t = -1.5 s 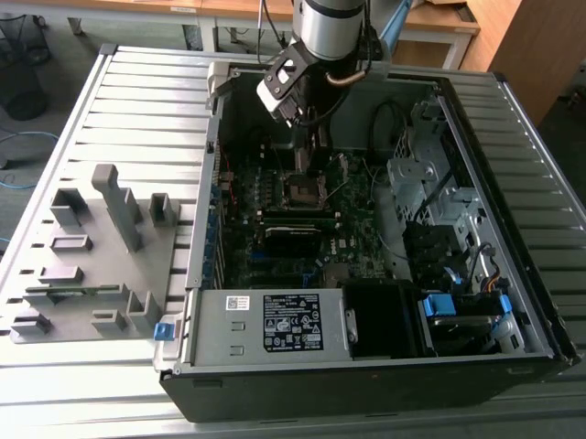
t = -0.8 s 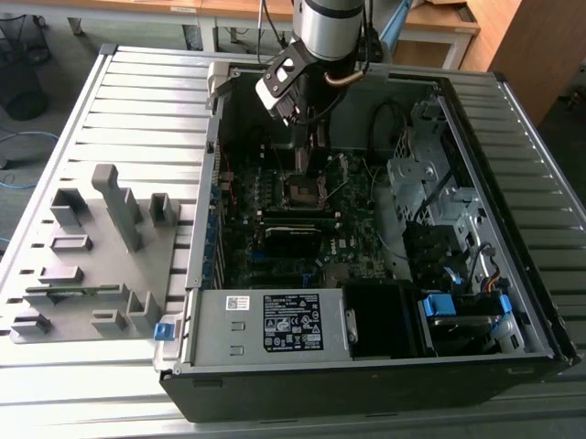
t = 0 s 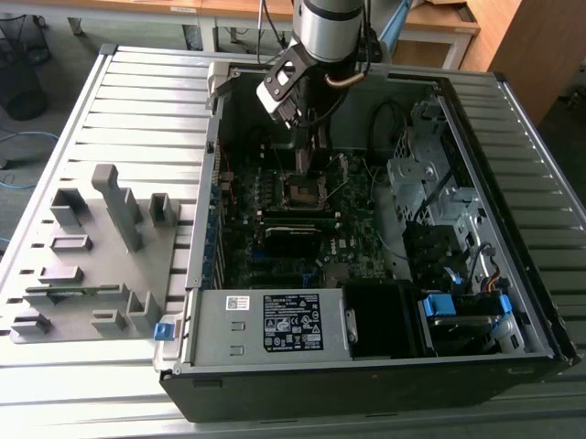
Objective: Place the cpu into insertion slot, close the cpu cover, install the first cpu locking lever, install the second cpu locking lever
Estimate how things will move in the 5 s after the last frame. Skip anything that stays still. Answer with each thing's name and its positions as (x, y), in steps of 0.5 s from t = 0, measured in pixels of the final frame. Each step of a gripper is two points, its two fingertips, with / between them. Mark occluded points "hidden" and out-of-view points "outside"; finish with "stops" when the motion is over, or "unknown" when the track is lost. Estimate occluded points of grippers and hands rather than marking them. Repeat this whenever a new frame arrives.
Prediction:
square CPU chip: (309, 166) (309, 168) (309, 170) (308, 172) (308, 176) (308, 179) stops
black robot gripper: (302, 166)/(317, 171) (302, 168)/(316, 173) (301, 170)/(316, 174) (301, 172)/(316, 177) (301, 176)/(315, 181) (300, 179)/(315, 183) stops

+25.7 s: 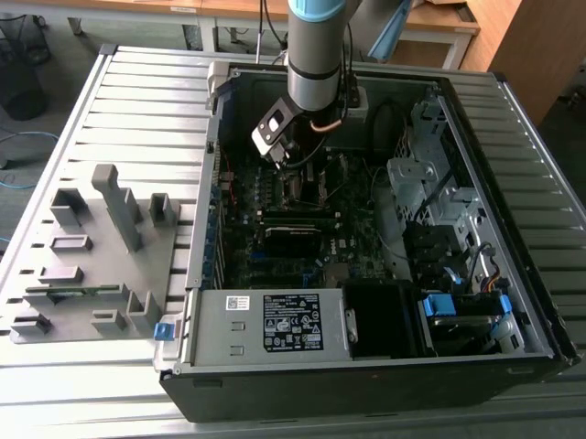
black robot gripper: (296, 191)/(311, 196) (296, 191)/(311, 196) (296, 191)/(311, 196) (296, 191)/(311, 196) (296, 190)/(311, 194) (296, 188)/(311, 193) (296, 186)/(311, 191) (295, 184)/(312, 189) (292, 183)/(314, 187) (288, 181)/(317, 186) (284, 179)/(321, 184)

